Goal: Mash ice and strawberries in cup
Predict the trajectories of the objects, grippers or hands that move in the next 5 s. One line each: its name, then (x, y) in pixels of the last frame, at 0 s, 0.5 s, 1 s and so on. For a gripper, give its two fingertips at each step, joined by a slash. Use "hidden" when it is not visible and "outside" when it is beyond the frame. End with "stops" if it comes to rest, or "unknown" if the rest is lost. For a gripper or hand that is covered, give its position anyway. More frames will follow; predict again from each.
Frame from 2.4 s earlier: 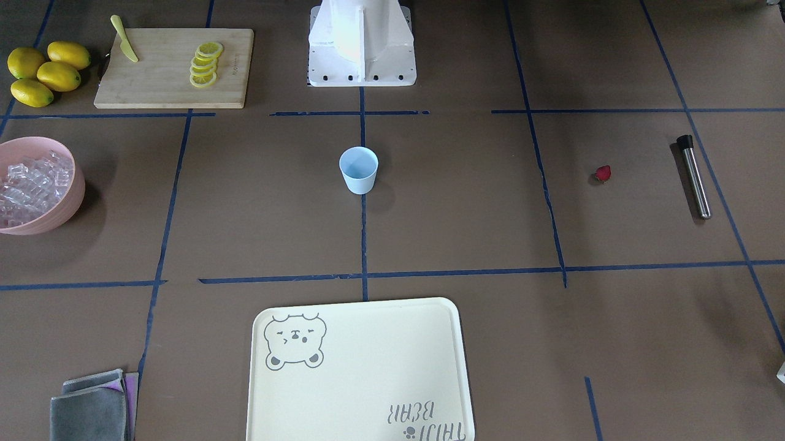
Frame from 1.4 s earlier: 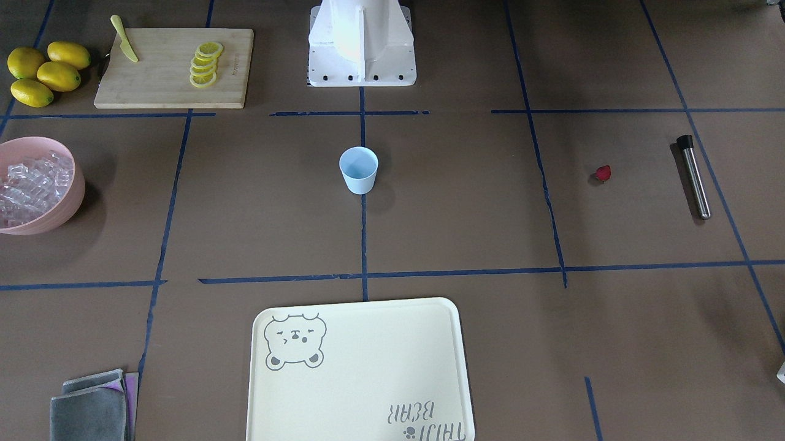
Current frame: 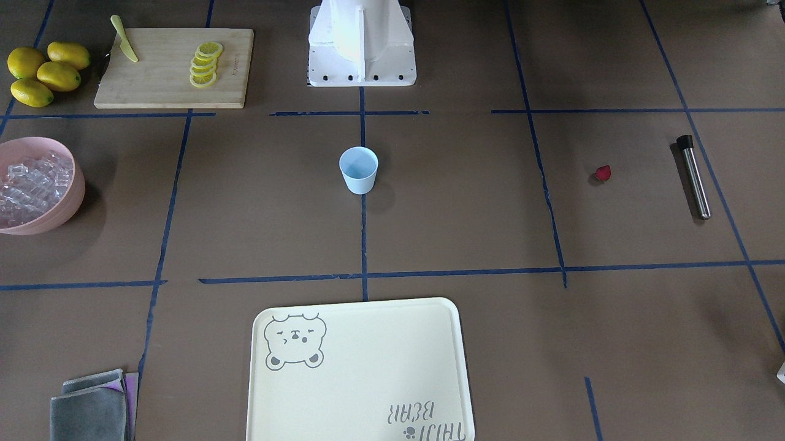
robot's right gripper: outside outside (4, 156)/outside (20, 158)/outside (29, 159)/outside (32, 167)/outside (33, 168)/outside (32, 168)/(1, 173) (31, 170)/(6, 173) (25, 168)/(11, 171) outside

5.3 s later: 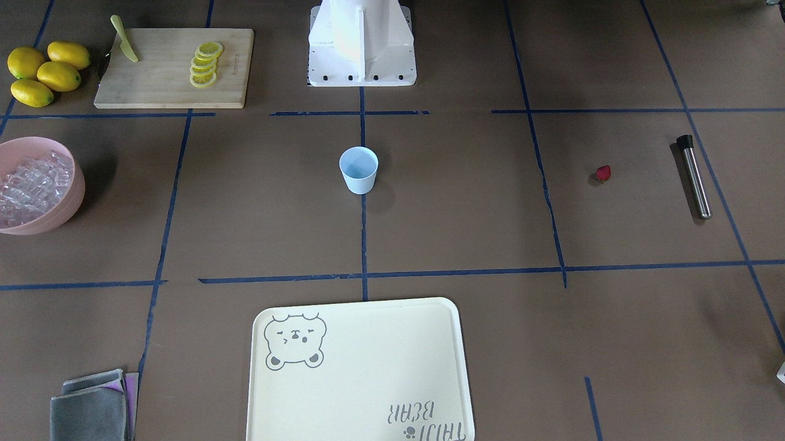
clear ice cube: hidden (63, 169) (189, 157) (310, 147) (342, 153) (352, 160) (356, 166) hidden hidden hidden hidden
robot's right gripper: outside (61, 169)/(43, 172) (222, 160)/(206, 162) (318, 146)/(305, 147) (351, 154)/(338, 154) (360, 153)/(347, 153) (364, 152)/(350, 152) (372, 150)/(344, 151) (382, 148)/(337, 150) (348, 152)/(298, 152) (231, 143)/(175, 144)

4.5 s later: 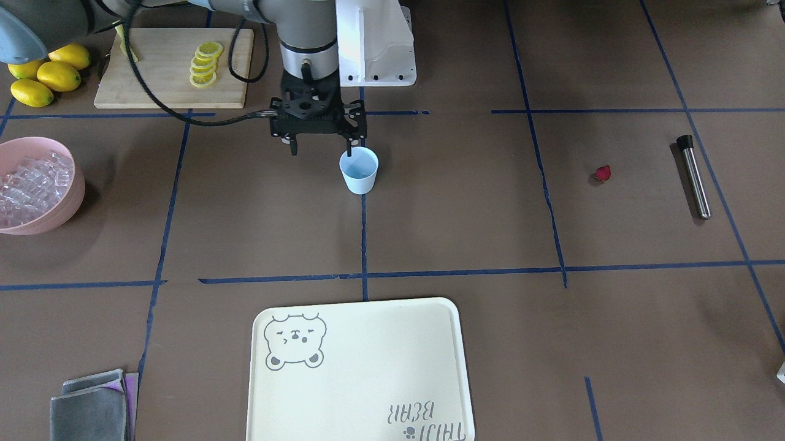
robot's right gripper: (354, 152)/(305, 152) (241, 144)/(185, 145) (109, 151)/(54, 154) (35, 156)/outside (24, 165)/outside (35, 166)/outside (50, 166)/(2, 162) (56, 179)/(16, 176) (57, 181)/(22, 177) stops

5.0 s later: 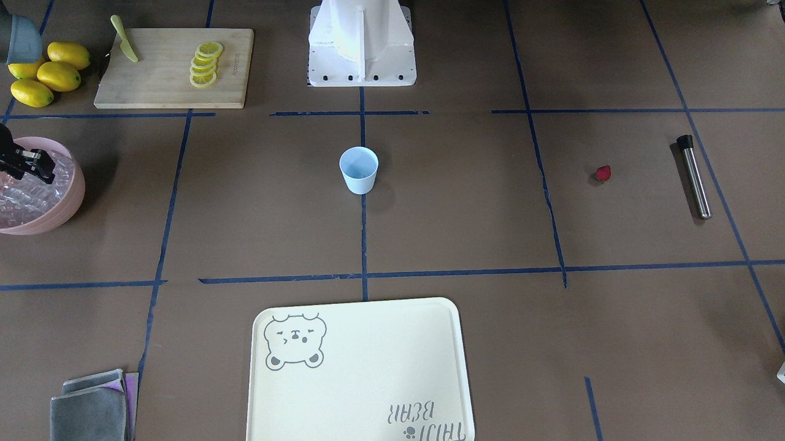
clear ice cube: (42, 180) (51, 168) (61, 155) (70, 143) (201, 142) (285, 144) (321, 148) (356, 152) hidden hidden hidden
robot's right gripper: (54, 180)/(23, 176) (49, 180)/(33, 178) (49, 155)/(32, 153) (83, 144)/(64, 144) (205, 142)/(185, 143) (327, 146)/(310, 146) (363, 149)/(348, 148) (363, 149)/(348, 149) (369, 149)/(344, 148) (377, 146)/(332, 145) (303, 151)/(252, 149)

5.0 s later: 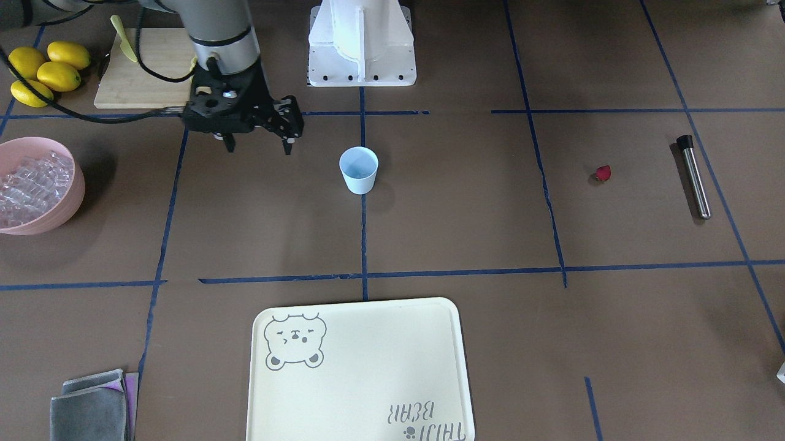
robot's right gripper: (298, 151)/(246, 149) (189, 149)/(134, 146) (66, 162)/(11, 160) (27, 186)/outside (24, 201)/outside (35, 196)/outside (30, 196)/outside (29, 197)/outside (34, 197)/(3, 192) (33, 198)/(5, 194) (27, 197)/(16, 196)

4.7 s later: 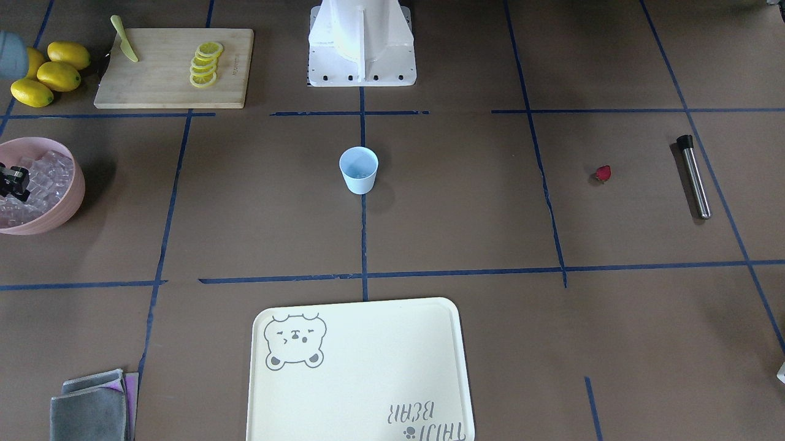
clear ice cube: (16, 197) (16, 188) (73, 178) (169, 168) (259, 158) (300, 154) (341, 150) (359, 150) (361, 156) (361, 166) (361, 173)
robot's right gripper: (30, 197)/(13, 195) (27, 194)/(15, 193) (45, 184)/(33, 183) (143, 186)/(130, 187) (263, 158)/(252, 158) (331, 141)/(321, 142) (357, 144)/(346, 144) (366, 150)/(356, 150) (366, 152)/(355, 152) (372, 151)/(350, 151) (383, 146)/(342, 146)

